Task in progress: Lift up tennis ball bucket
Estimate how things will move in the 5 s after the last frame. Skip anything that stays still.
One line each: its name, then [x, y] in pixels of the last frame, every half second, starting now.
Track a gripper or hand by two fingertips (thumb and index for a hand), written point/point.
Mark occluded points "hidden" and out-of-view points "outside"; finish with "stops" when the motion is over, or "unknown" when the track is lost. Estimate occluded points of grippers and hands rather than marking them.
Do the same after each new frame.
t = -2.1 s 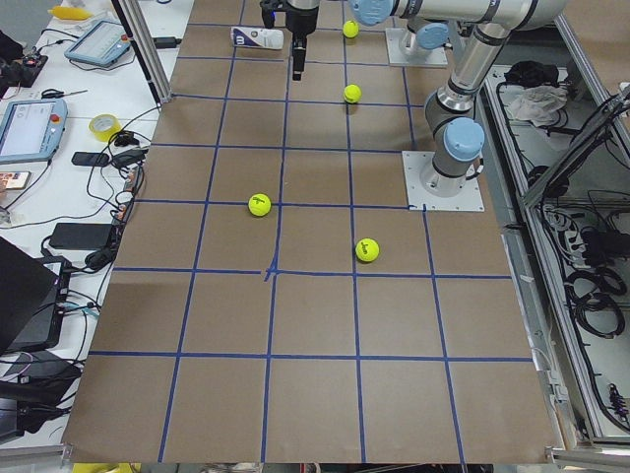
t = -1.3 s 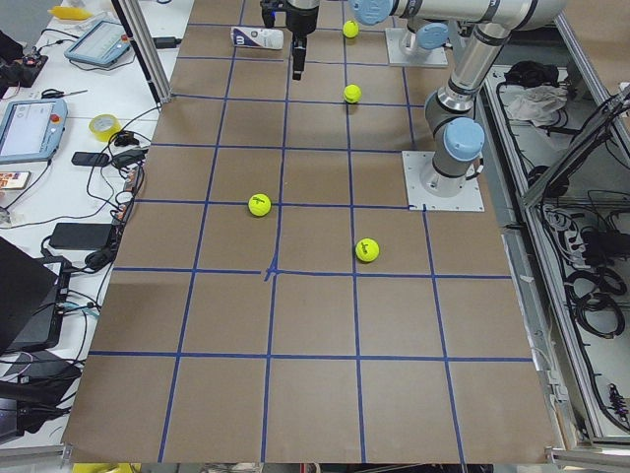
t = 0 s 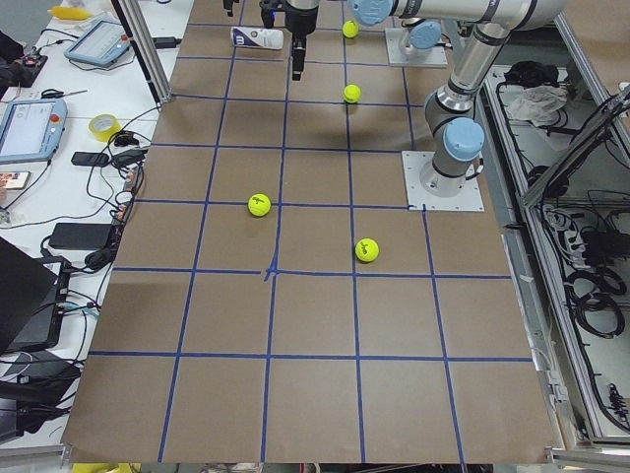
white tennis ball can: [257, 37] [257, 37] [257, 37] [256, 36] [257, 40] [260, 48] [260, 57] [264, 75] [268, 90] [274, 100] [275, 103]
human hand: outside [19, 176]/[29, 186] [19, 176]/[29, 185] [19, 175]/[29, 185] [15, 177]/[28, 186] [11, 181]/[26, 189] [8, 183]/[22, 188] [5, 184]/[17, 190] [4, 185]/[15, 190] outside outside
robot's right gripper: [233, 20]/[239, 7] [235, 41]/[240, 28] [240, 50]/[244, 37] [239, 48]/[243, 38] [241, 53]/[242, 43] [252, 67]/[246, 57] [259, 78]/[246, 71] [267, 97]/[252, 92] [277, 113]/[260, 110] [283, 120]/[266, 118] [286, 124]/[269, 122]

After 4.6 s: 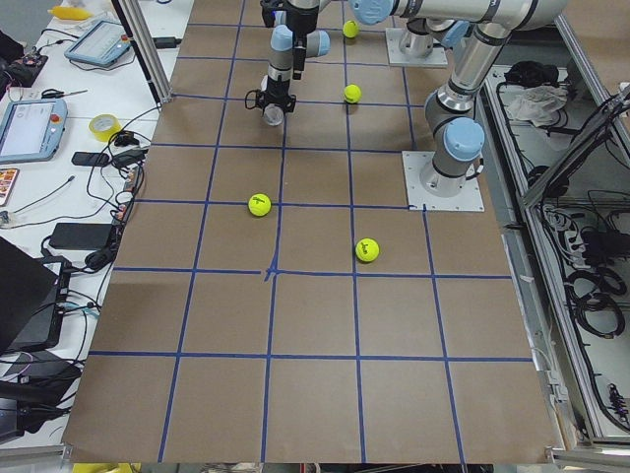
robot's left gripper: [297, 80]/[296, 59] [295, 82]/[295, 62] [291, 83]/[290, 59] [285, 102]/[284, 77] [273, 113]/[270, 86] [269, 127]/[268, 102] [278, 129]/[275, 105] [277, 125]/[273, 101] [276, 115]/[275, 106] [272, 80]/[272, 80] [264, 59]/[264, 59]
robot's right gripper: [283, 121]/[267, 118] [286, 125]/[269, 122] [286, 115]/[263, 111] [271, 89]/[249, 81] [274, 44]/[254, 33] outside outside outside outside stops

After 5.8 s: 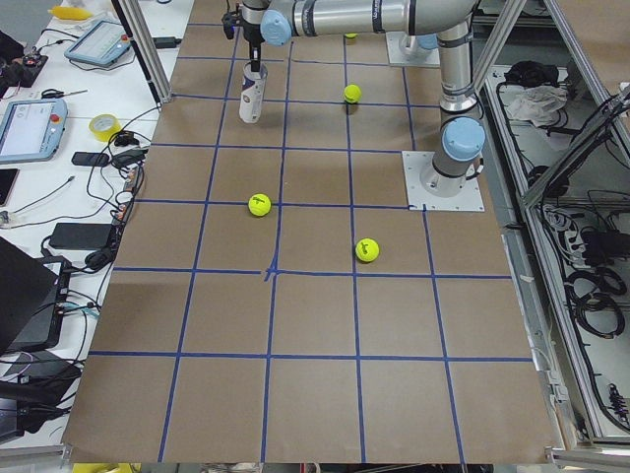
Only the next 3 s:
robot's left gripper: [255, 75]/[255, 75] [254, 80]/[254, 80] [255, 86]/[255, 77] [250, 73]/[252, 56] [280, 50]/[281, 32] [303, 61]/[307, 44] [299, 68]/[305, 50]

